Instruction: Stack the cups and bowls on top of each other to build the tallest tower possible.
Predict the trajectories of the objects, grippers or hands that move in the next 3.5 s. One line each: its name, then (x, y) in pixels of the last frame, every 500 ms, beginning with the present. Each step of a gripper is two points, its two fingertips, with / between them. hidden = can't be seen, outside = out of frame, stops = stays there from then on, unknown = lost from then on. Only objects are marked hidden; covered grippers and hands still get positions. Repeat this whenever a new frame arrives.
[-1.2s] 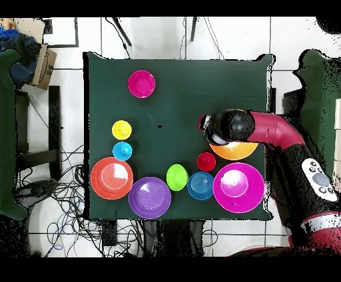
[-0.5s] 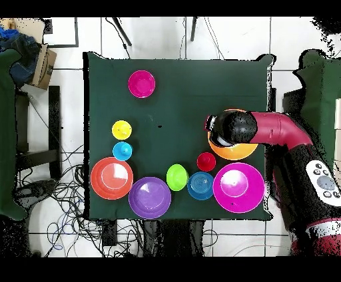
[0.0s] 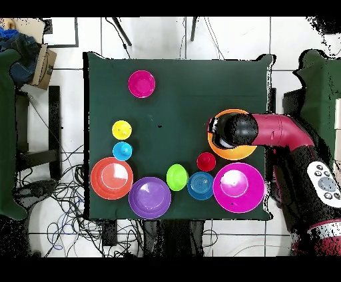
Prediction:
gripper: (215, 125)/(225, 128) (217, 125)/(227, 128) (219, 125)/(229, 127) (214, 121)/(225, 122) (200, 117)/(211, 118) (191, 117)/(202, 118) (192, 113)/(202, 115) (199, 111)/(209, 113)

